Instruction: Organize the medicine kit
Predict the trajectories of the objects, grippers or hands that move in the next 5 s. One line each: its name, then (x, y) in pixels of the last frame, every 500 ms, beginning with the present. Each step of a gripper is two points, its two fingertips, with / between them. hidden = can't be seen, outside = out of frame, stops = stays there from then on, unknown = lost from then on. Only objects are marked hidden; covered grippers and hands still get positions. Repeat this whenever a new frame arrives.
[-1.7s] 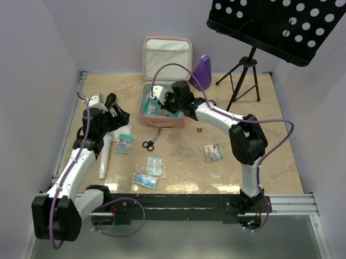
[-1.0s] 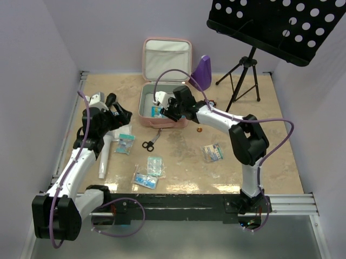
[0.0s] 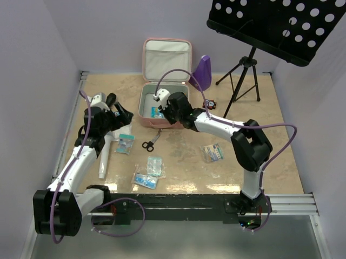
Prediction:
pink medicine case: (165, 84) (166, 90) (166, 100) (166, 115) (169, 121) (170, 125) stops
large blue packet: (169, 112) (170, 117) (171, 123) (171, 135) (173, 143) (175, 147) stops
black-handled scissors: (151, 142) (152, 144) (154, 146) (156, 155) (156, 162) (156, 166) stops
pale green bandage packet: (155, 166) (155, 166) (155, 166) (156, 172) (157, 178) (158, 181) stops
white bottle with green label: hidden hidden hidden (168, 124) (170, 131) (171, 134) (171, 134) (171, 133) (171, 133) (172, 132) (175, 130)
brown bottle with orange cap: hidden hidden (185, 108) (186, 119) hidden hidden hidden (189, 131) (189, 131) (189, 130) (191, 129)
robot's left gripper: (117, 120)/(132, 114) (118, 121)/(133, 116) (120, 121)/(134, 116) (122, 123)/(136, 118) (123, 125)/(137, 120) (124, 121)/(138, 116) (130, 121)/(143, 117) stops
robot's right gripper: (165, 116)/(166, 115) (165, 120)/(167, 118) (167, 128)/(170, 126) (168, 141)/(170, 140) (169, 154)/(172, 151) (177, 124)/(185, 122) (170, 131)/(178, 129) (167, 134)/(175, 132) (168, 130)/(174, 128) (168, 132)/(176, 130) (171, 129)/(179, 128)

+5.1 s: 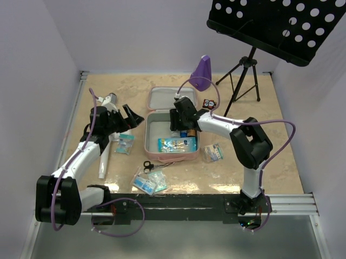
robot's right gripper: (172, 128)/(181, 127) (178, 119)/(188, 118) (196, 129)/(196, 129) (193, 136)/(193, 136) (194, 139)/(194, 139) (194, 135)/(195, 134) (184, 122)/(187, 121) (162, 135)/(166, 133) (168, 133)/(172, 132) (168, 132)/(173, 130) (173, 115)/(181, 113)

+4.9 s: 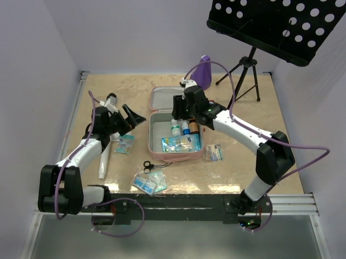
white bottle with green label: (176, 128) hidden hidden hidden hidden hidden hidden hidden hidden (184, 128) (185, 128)
white bottle with blue label: (185, 128) (185, 128) hidden (185, 128) hidden hidden (185, 128) hidden (183, 129) (183, 130) (176, 130)
robot's left gripper: (135, 127)/(145, 119) (134, 127)/(143, 120) (129, 127)/(140, 120) stops
robot's right gripper: (172, 114)/(182, 113) (165, 129)/(179, 125) (172, 135)/(179, 133) (177, 124)/(185, 122) (181, 129)/(189, 128) (177, 130)/(185, 129) (182, 125)/(190, 124) (182, 129)/(189, 127) (173, 130)/(181, 128) (180, 127)/(188, 126) (184, 128)/(195, 126)

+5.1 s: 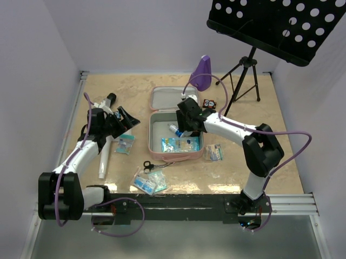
robot's left gripper: (127, 129)/(139, 122) (128, 129)/(139, 122) (128, 129)/(139, 122) (128, 130)/(139, 122) (128, 130)/(139, 122) (126, 131)/(138, 123) (125, 132)/(138, 124) (125, 132)/(137, 124) (114, 130)/(129, 122) (112, 135)/(126, 127) (119, 145)/(135, 140)
robot's right gripper: (183, 128)/(196, 125) (182, 121)/(190, 120) (188, 134)/(188, 134) (187, 137)/(187, 137) (182, 131)/(183, 131) (166, 133)/(168, 133) (175, 131)/(175, 130) (173, 123)/(177, 123) (160, 135)/(172, 129) (161, 144)/(176, 135) (163, 146)/(177, 137)

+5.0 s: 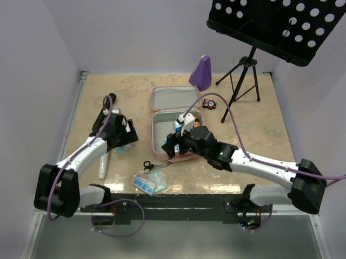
small teal zip bag: (125, 144) (125, 144) (127, 143) hidden (138, 122) (153, 114) (162, 122) (146, 130) (140, 132) stops
robot's left gripper: (120, 144)/(136, 138) (118, 146)/(136, 143) (123, 145)/(133, 143) (124, 130)/(134, 127) (131, 129)/(141, 126) (146, 119)/(156, 117) (156, 126)/(167, 124) (129, 128)/(141, 124) (122, 135)/(139, 129) (113, 135)/(130, 130) (118, 134)/(130, 131)
robot's right gripper: (162, 146)/(176, 137) (164, 145)/(178, 136) (165, 144)/(179, 135) (165, 143)/(179, 135) (162, 142)/(177, 134) (167, 136)/(182, 130) (178, 128)/(196, 124) (179, 131)/(197, 128) stops

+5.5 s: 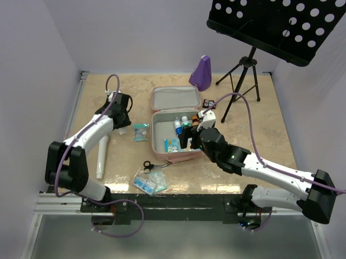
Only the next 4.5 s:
white gauze packet: (122, 127) hidden (167, 136) (167, 135) (166, 136) (165, 134) (165, 131) stops
robot's left gripper: (121, 124)/(126, 123) (159, 123)/(165, 122) (166, 129)/(173, 128) (164, 128)/(174, 125) (169, 133)/(169, 133) (167, 134)/(167, 134) (168, 130)/(168, 130) (140, 112)/(155, 106) (127, 132)/(144, 127) (131, 138)/(147, 134)
robot's right gripper: (179, 135)/(196, 131) (178, 135)/(195, 131) (180, 134)/(197, 130) (182, 134)/(199, 131) (181, 135)/(198, 132) (182, 142)/(198, 139) (181, 144)/(197, 141) (180, 140)/(196, 138) stops

